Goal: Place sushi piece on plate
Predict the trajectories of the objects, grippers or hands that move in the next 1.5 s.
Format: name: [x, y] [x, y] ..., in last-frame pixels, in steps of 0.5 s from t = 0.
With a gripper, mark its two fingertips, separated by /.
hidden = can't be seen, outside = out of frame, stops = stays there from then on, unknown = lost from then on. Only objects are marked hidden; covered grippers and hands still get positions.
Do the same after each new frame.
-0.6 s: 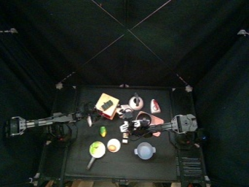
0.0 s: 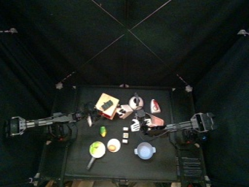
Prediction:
robot's right gripper: [136, 122]/[142, 119] [147, 122]/[154, 120] [153, 121]/[160, 120] [154, 119]/[162, 119]

